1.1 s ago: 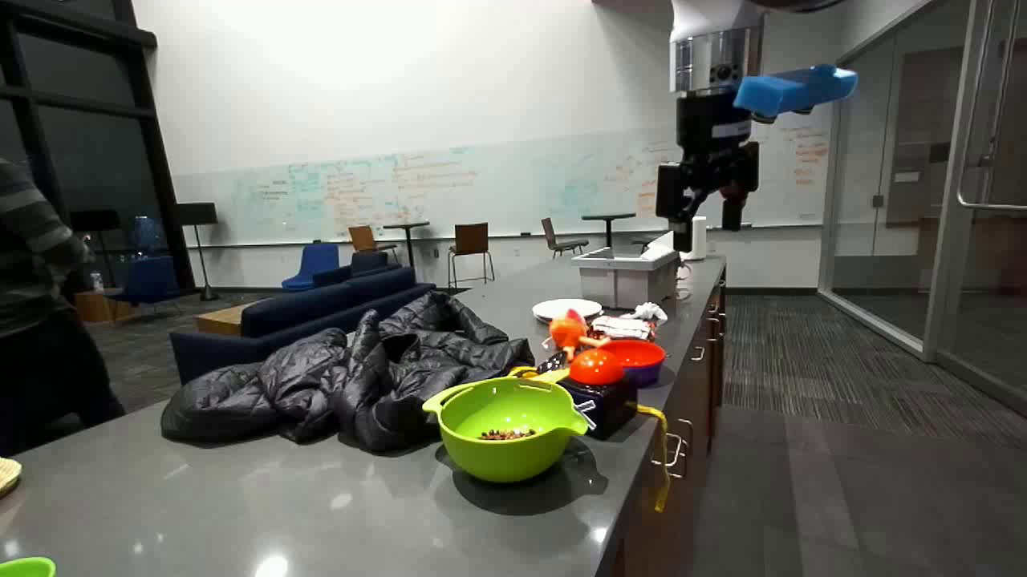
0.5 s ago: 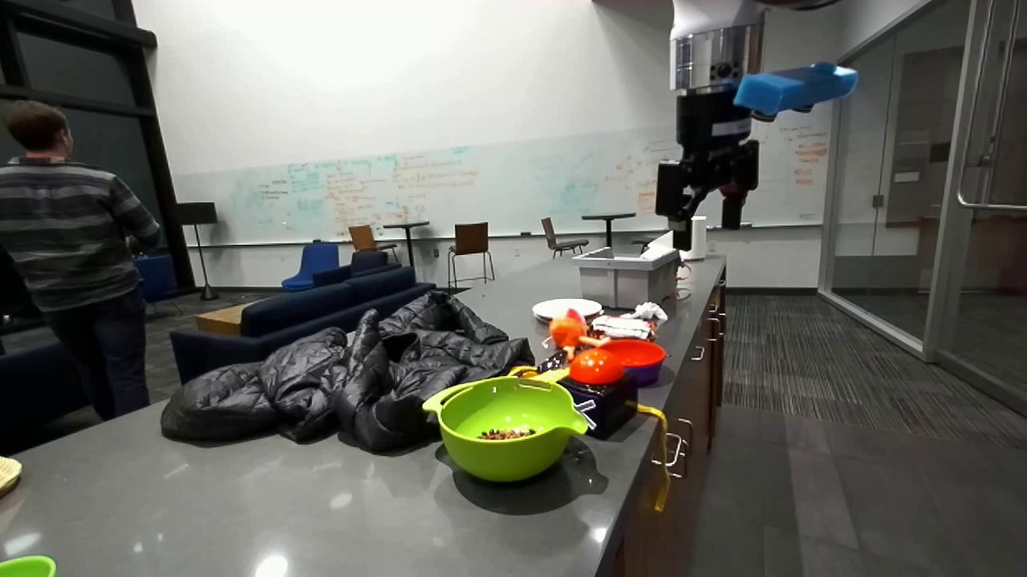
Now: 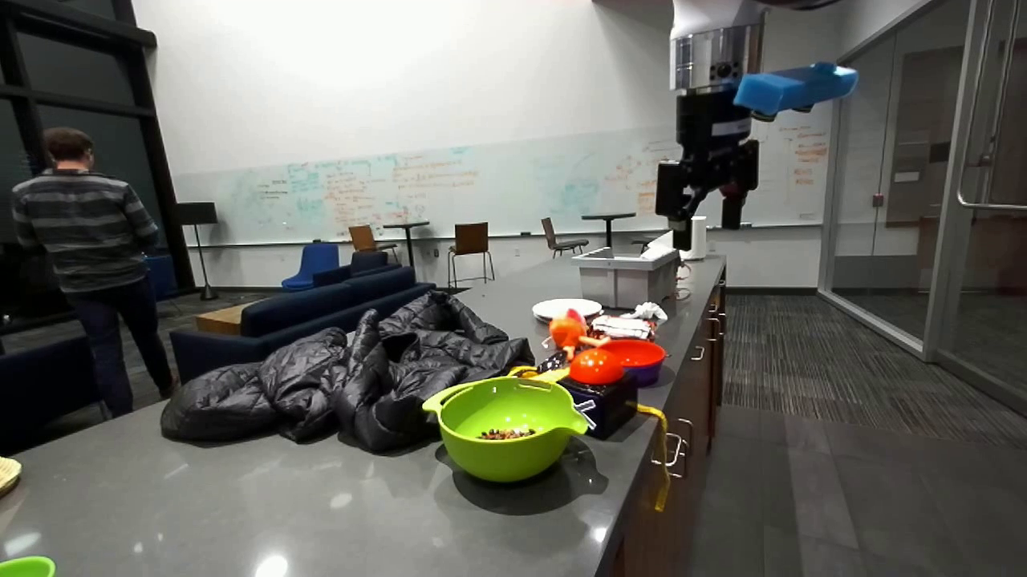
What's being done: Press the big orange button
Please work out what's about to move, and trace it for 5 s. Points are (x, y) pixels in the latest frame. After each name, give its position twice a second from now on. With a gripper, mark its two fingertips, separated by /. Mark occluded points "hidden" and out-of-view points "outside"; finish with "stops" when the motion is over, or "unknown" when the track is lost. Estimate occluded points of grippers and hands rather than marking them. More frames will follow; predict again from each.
gripper: (728, 230)/(684, 250) (714, 248)/(671, 264) (680, 286)/(640, 297) (650, 314)/(615, 325) (635, 318)/(601, 328) (614, 307)/(590, 312) (598, 312)/(595, 313) (596, 308)/(596, 308) (602, 307)/(601, 307) (597, 328)/(597, 328) (598, 341)/(598, 341)

